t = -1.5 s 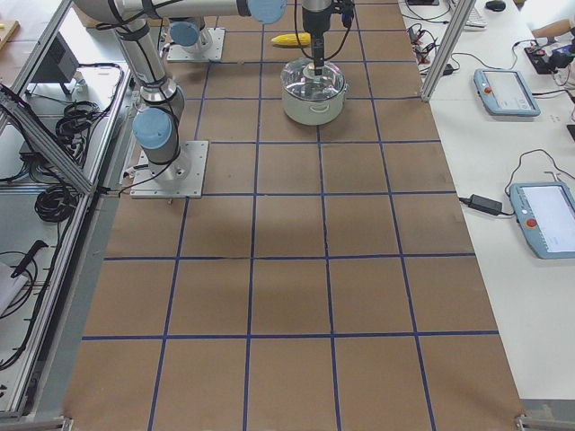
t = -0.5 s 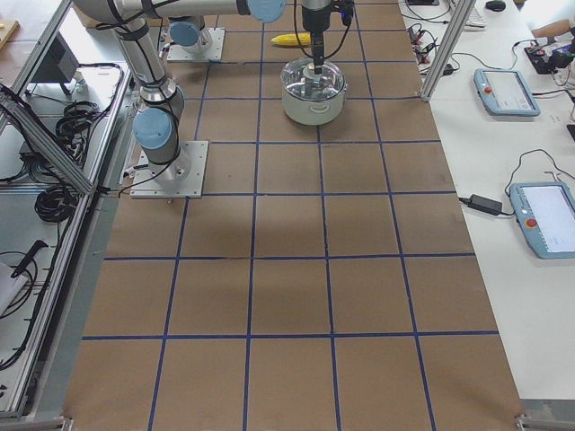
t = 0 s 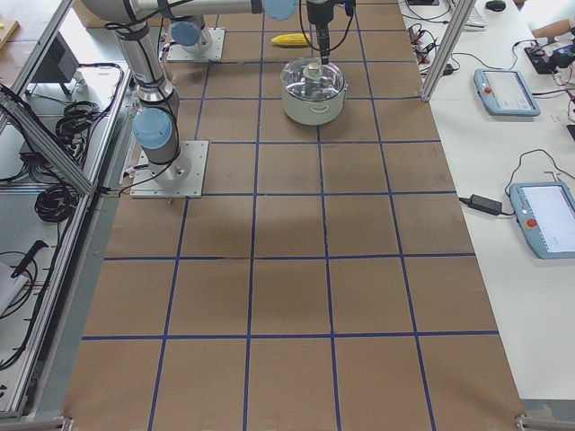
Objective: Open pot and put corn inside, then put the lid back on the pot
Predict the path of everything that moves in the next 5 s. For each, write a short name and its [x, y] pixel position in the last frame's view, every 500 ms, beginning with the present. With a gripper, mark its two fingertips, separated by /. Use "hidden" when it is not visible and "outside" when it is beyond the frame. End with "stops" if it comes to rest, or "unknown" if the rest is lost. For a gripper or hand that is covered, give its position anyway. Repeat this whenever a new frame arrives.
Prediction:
yellow corn cob: [291, 40] [291, 40] [291, 40] [291, 40] [291, 40] [291, 40] [291, 40] [291, 38] [293, 33] [296, 28] [301, 25]
robot's left gripper: outside outside/[303, 1] [307, 19]/[309, 30] [302, 27]/[303, 37] [299, 30]/[301, 40] [299, 32]/[301, 42] [298, 34]/[300, 44] [299, 36]/[300, 41] [302, 32]/[303, 35] [307, 24]/[308, 26] [313, 21]/[314, 24]
robot's right gripper: [323, 47]/[325, 64] [319, 42]/[323, 58] [313, 45]/[317, 62] [313, 53]/[318, 70] [315, 57]/[320, 73] [315, 60]/[320, 75] stops

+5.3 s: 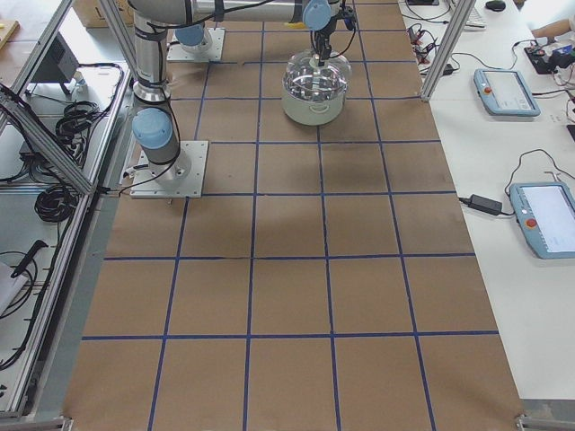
glass pot lid: [318, 70] [319, 67] [320, 64] [319, 65] [317, 69] [316, 74] [315, 75] [315, 75] [314, 74] [310, 70] [307, 66]
yellow corn cob: [304, 22] [306, 25] [309, 28] [312, 38] [315, 55] [317, 72] [317, 81] [316, 87] [314, 92] stops
robot's left gripper: [314, 20]/[315, 23] [316, 20]/[317, 23] [320, 22]/[321, 25] [323, 41]/[324, 44] [331, 63]/[332, 66] [329, 74]/[330, 77] [328, 71]/[330, 78] [328, 64]/[332, 77] [334, 48]/[336, 61] [328, 21]/[329, 32] [317, 11]/[317, 21]
robot's right gripper: [319, 57]/[322, 65] [332, 52]/[335, 61] [327, 49]/[328, 59] [313, 48]/[314, 58] [312, 50]/[313, 59] [316, 59]/[318, 69] [317, 60]/[318, 70] [317, 60]/[318, 70] [315, 59]/[317, 70] [313, 52]/[314, 62] [306, 50]/[306, 59]

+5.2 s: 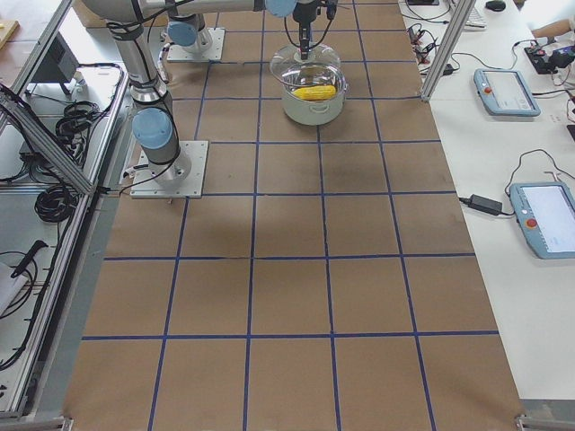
glass pot lid: [305, 65] [313, 69] [320, 73] [318, 74] stops
robot's left gripper: [317, 5]/[317, 16] outside/[318, 4] outside outside outside stops
robot's right gripper: [305, 50]/[305, 59] [314, 54]/[315, 63] [320, 61]/[320, 70] [318, 65]/[318, 74] stops

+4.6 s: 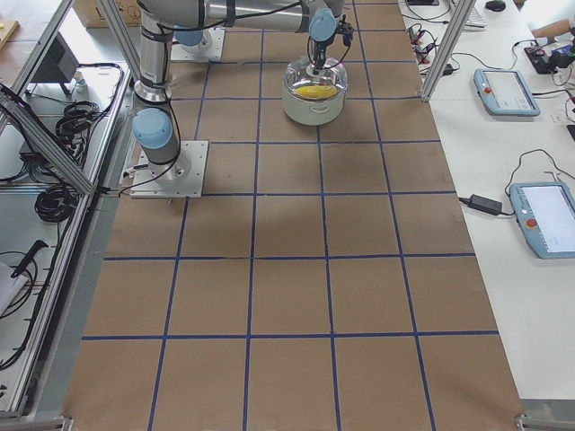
robot's right gripper: [315, 66]/[315, 74] [315, 67]/[315, 75] [314, 67]/[314, 76] [312, 68]/[313, 76] [312, 68]/[312, 76] [312, 67]/[312, 76] [316, 59]/[317, 72] [338, 48]/[340, 62] [345, 48]/[349, 67] [321, 53]/[321, 73] [303, 57]/[303, 76]

